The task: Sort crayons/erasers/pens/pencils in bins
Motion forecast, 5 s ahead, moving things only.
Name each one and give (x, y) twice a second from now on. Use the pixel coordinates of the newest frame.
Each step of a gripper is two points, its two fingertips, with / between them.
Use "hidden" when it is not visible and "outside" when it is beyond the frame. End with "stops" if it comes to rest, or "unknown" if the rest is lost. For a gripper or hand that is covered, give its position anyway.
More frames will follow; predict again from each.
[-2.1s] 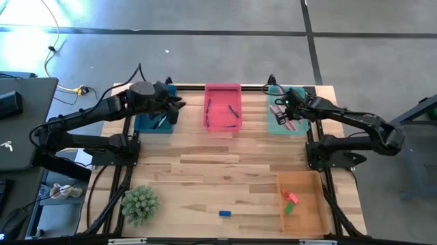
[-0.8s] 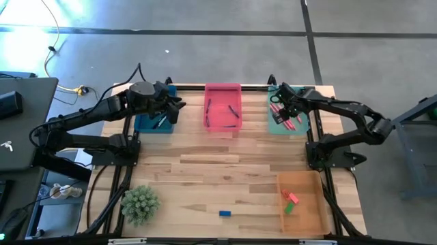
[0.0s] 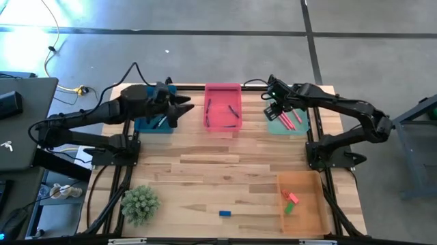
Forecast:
robot's left gripper: (191, 99)/(194, 106) (197, 103)/(199, 112) (180, 112)/(184, 121) (171, 118)/(175, 127) stops
robot's right gripper: (275, 108)/(280, 105) (270, 113)/(275, 110) (249, 138)/(253, 134) (230, 153)/(232, 147) (231, 172)/(233, 165) (231, 198)/(231, 191) (227, 210)/(227, 203) (224, 220)/(223, 212) (224, 218)/(224, 210) (227, 217)/(227, 210) (230, 212)/(230, 210)

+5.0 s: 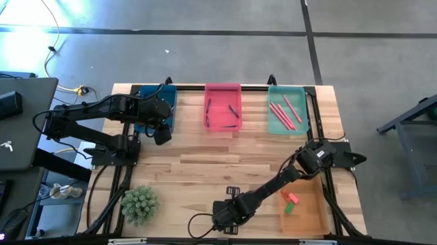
robot's left gripper: (168, 118)/(172, 127) (168, 118)/(172, 127) (168, 117)/(171, 126) (168, 116)/(171, 125) (168, 115)/(172, 124) (172, 114)/(177, 122) (187, 116)/(191, 124) (190, 130)/(193, 137) (177, 139)/(177, 142) (168, 145)/(168, 145) (159, 140)/(159, 140)
robot's right gripper: (230, 212)/(230, 210) (231, 211)/(231, 209) (239, 205)/(240, 203) (252, 190)/(253, 188) (278, 176)/(279, 174) (289, 189)/(290, 187) (294, 196)/(295, 194) (291, 198)/(295, 193) (284, 193)/(289, 189) (270, 183)/(275, 181) (264, 164)/(268, 162)

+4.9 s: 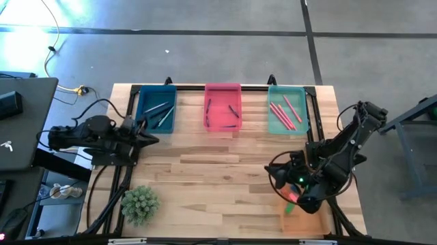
robot's left gripper: (160, 142)/(160, 142) (165, 142)/(165, 142) (171, 144)/(171, 144) (171, 143)/(171, 143) (172, 139)/(172, 139) stops
robot's right gripper: (265, 167)/(269, 165) (268, 142)/(273, 138) (293, 114)/(297, 110) (297, 115)/(300, 111) (283, 129)/(285, 127) (282, 126)/(283, 120) (288, 122)/(289, 116) (283, 128)/(285, 123) (279, 134)/(280, 129) stops

